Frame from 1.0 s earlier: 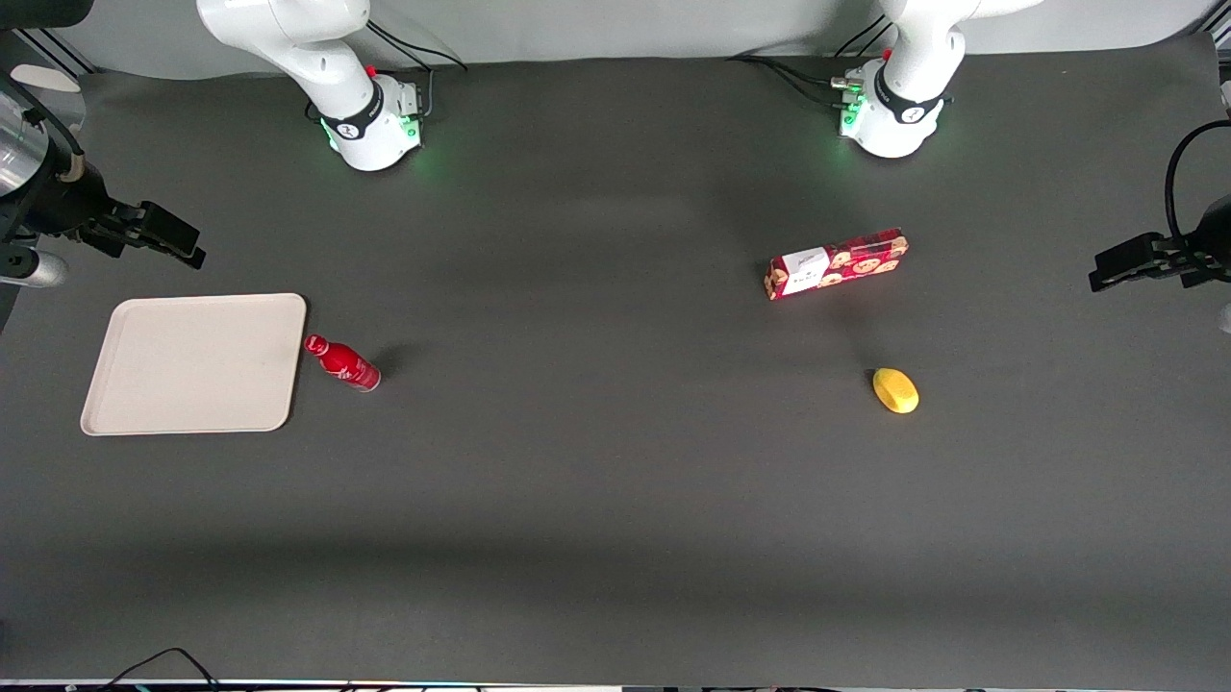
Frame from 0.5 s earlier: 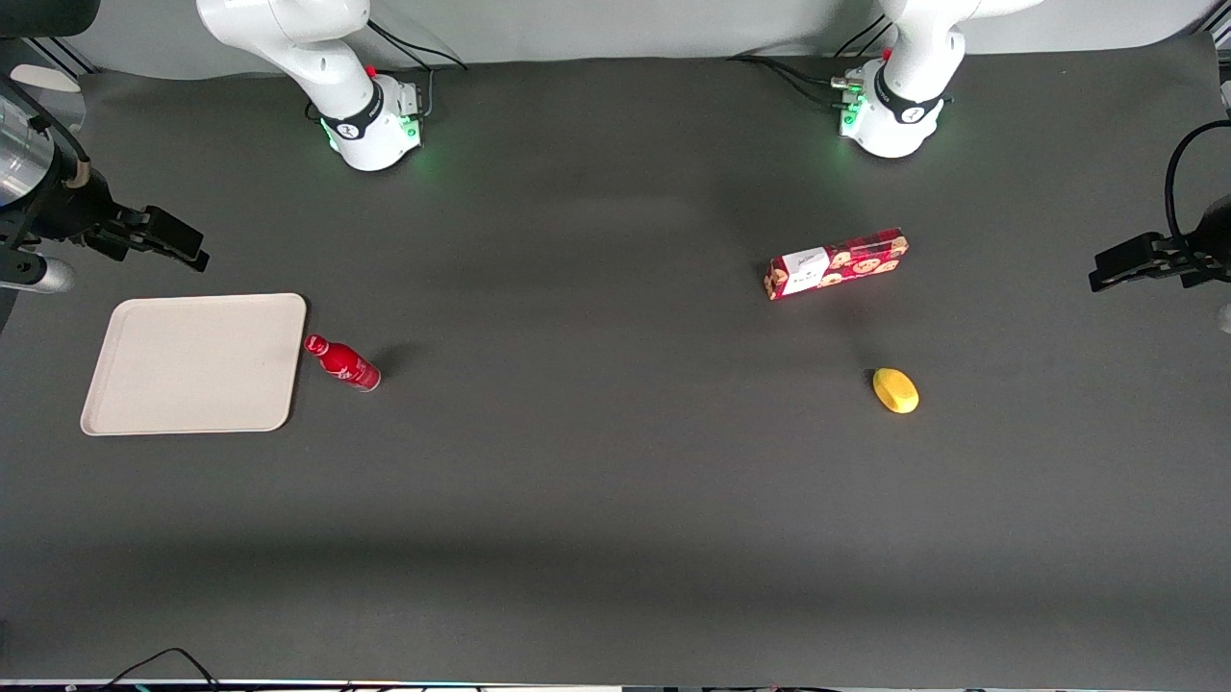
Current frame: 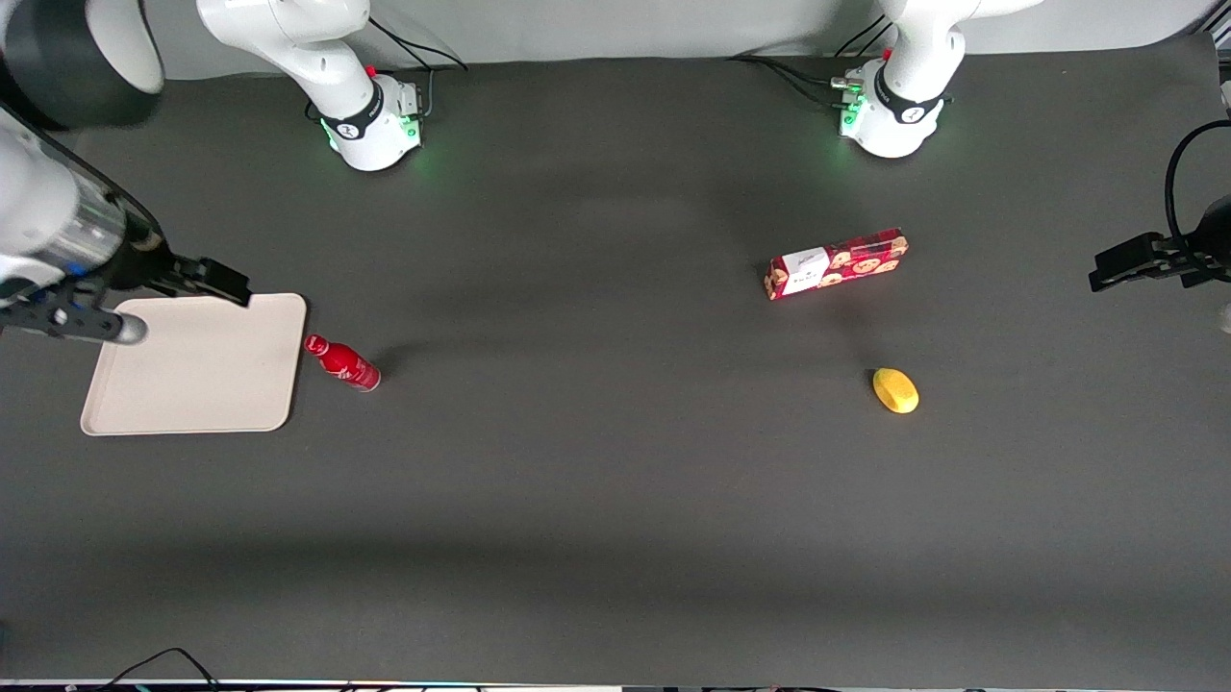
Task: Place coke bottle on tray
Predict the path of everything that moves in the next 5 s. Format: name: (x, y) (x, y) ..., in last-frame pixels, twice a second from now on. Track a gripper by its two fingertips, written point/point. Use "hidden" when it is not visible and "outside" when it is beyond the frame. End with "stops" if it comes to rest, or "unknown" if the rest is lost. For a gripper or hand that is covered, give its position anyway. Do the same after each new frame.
red coke bottle: (344, 363) (344, 363) (344, 363) (344, 363) (341, 362) (333, 364) (291, 347) (146, 273) (101, 274) (88, 298) (75, 321)
left gripper: (250, 290)/(246, 306) (321, 340)/(316, 355) (339, 346)/(333, 361) (332, 346)/(327, 358) (325, 345)/(322, 356) (318, 345)/(314, 358) (270, 328)/(264, 341) (107, 249)/(100, 263) (62, 251)/(55, 264) (53, 276)/(47, 289) (44, 302)/(39, 313)

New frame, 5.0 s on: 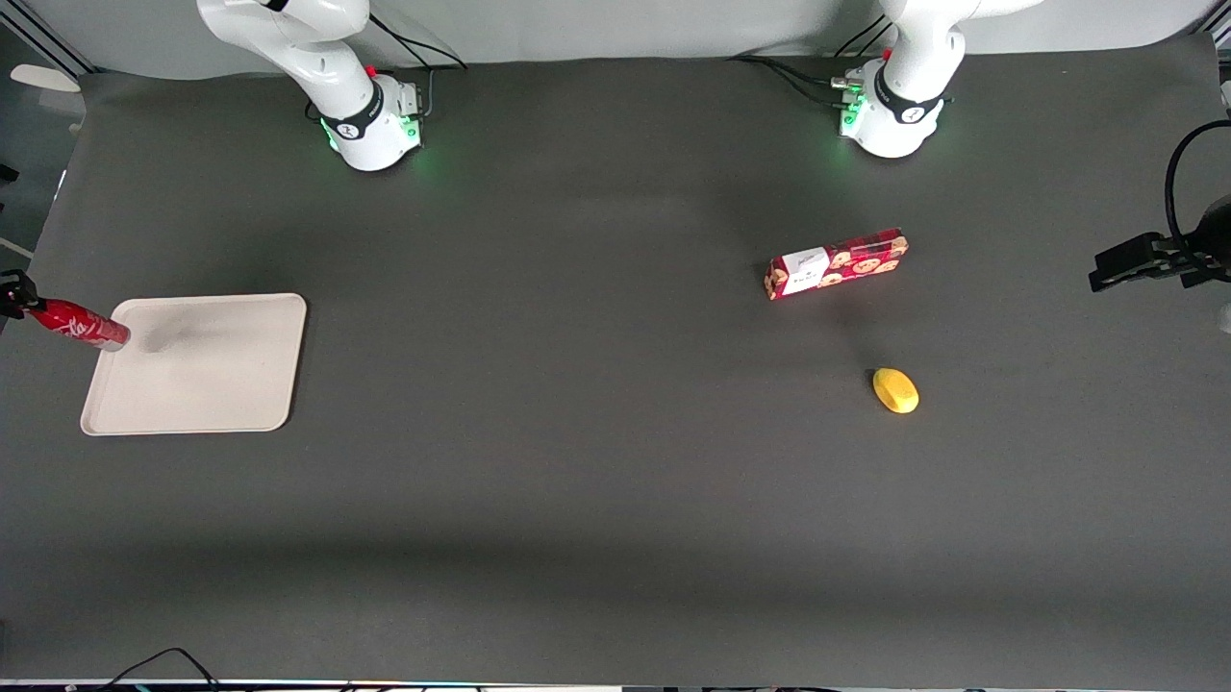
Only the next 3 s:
red coke bottle: (75, 321) (81, 322) (87, 323) (100, 327) stops
left gripper: (44, 302)/(38, 313) (51, 302)/(45, 313) (58, 302)/(52, 313) (67, 300)/(59, 313) (56, 293)/(50, 305) outside (52, 206)/(48, 221)

